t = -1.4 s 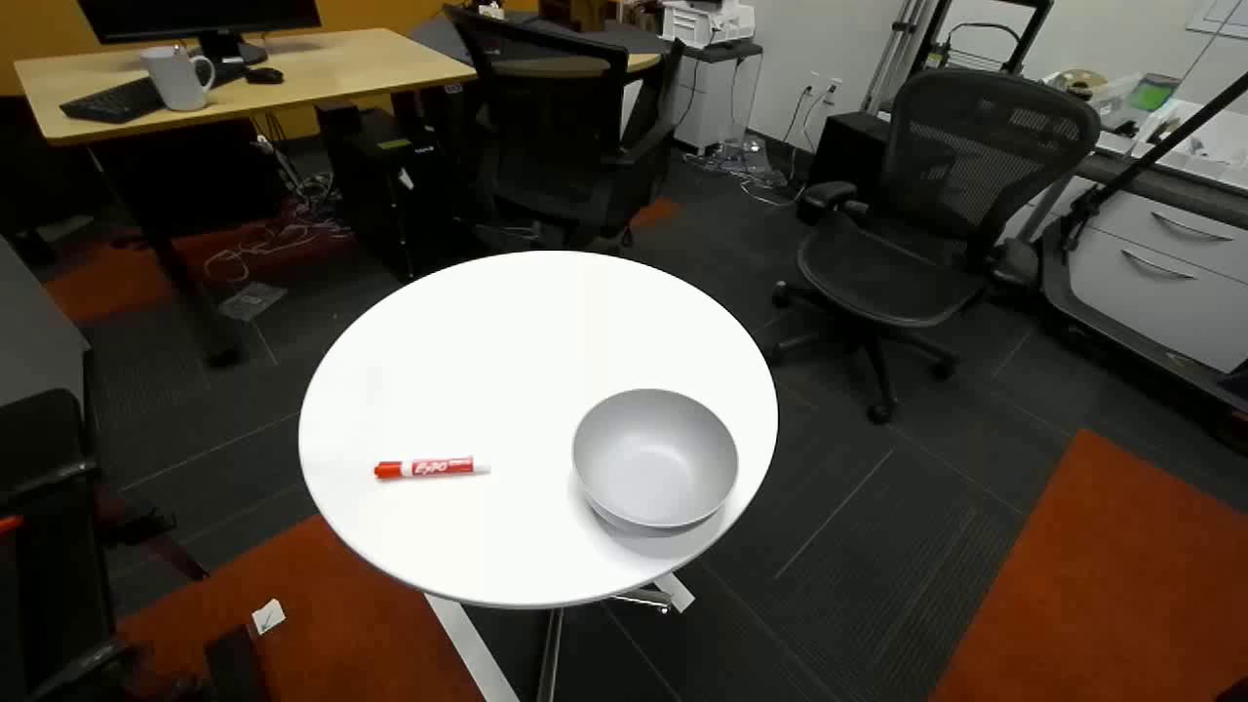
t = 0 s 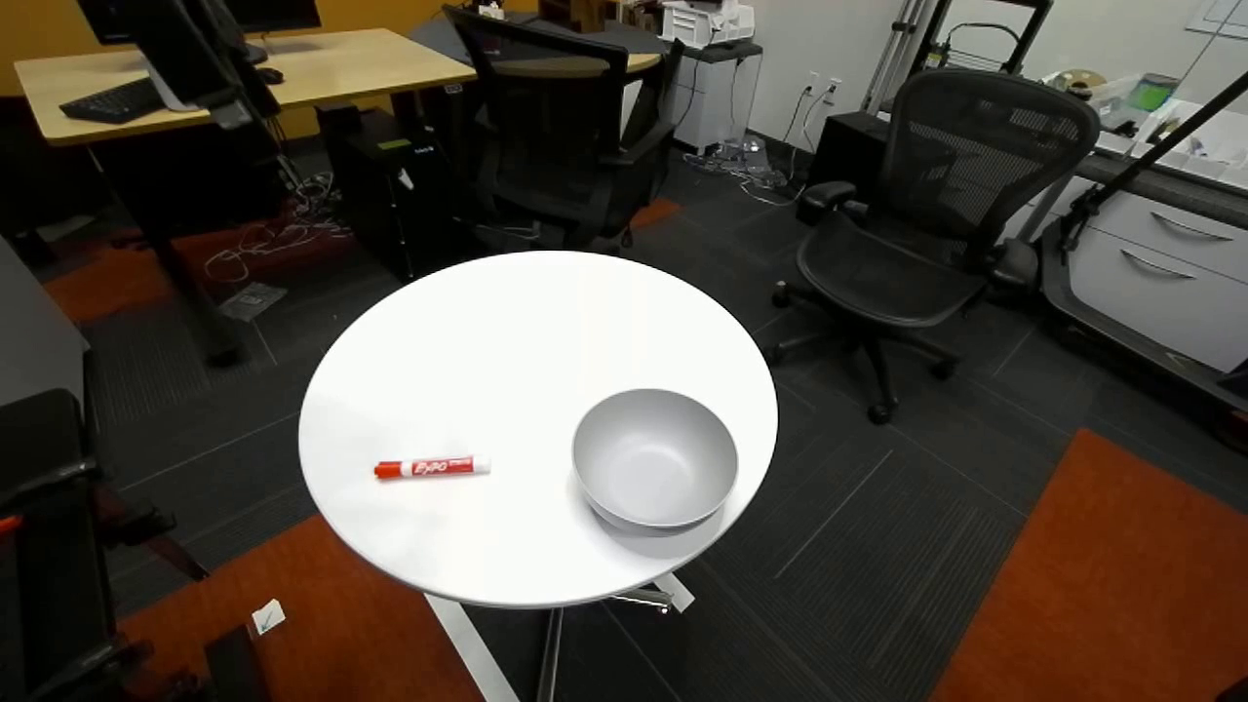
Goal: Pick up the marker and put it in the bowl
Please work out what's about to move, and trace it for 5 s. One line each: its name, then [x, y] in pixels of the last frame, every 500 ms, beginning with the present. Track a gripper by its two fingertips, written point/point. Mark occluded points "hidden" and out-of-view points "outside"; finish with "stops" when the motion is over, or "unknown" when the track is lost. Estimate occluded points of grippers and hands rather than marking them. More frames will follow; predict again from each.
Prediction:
red and white marker: [431, 468] [431, 468] [431, 468] [431, 468] [431, 468] [431, 468] [434, 458] [468, 412] [532, 365] [599, 340] [632, 357]
gripper: [274, 151]/[272, 113] [377, 306]/[380, 245] [407, 421]/[416, 352] [434, 462]/[444, 395] [445, 487]/[458, 422] [448, 490]/[461, 434] [460, 471]/[465, 451] [485, 432]/[486, 419] [559, 369]/[559, 356] [639, 331]/[637, 318] [663, 366]/[661, 353]

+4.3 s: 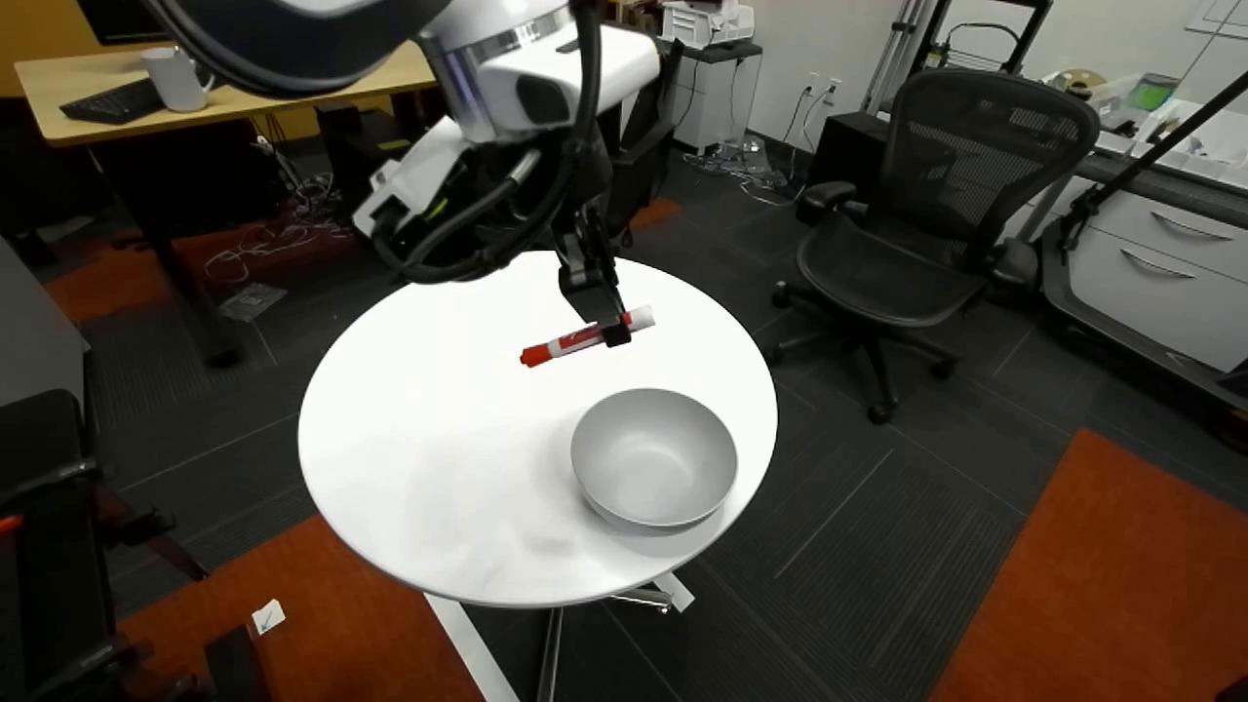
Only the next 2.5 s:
red and white marker: [587, 337] [622, 346] [653, 383] [680, 418] [670, 447] [649, 474]
gripper: [620, 340]/[618, 327] [656, 346]/[654, 334] [692, 398]/[690, 384] [711, 426]/[709, 413] [722, 446]/[717, 420] [731, 451]/[720, 394]

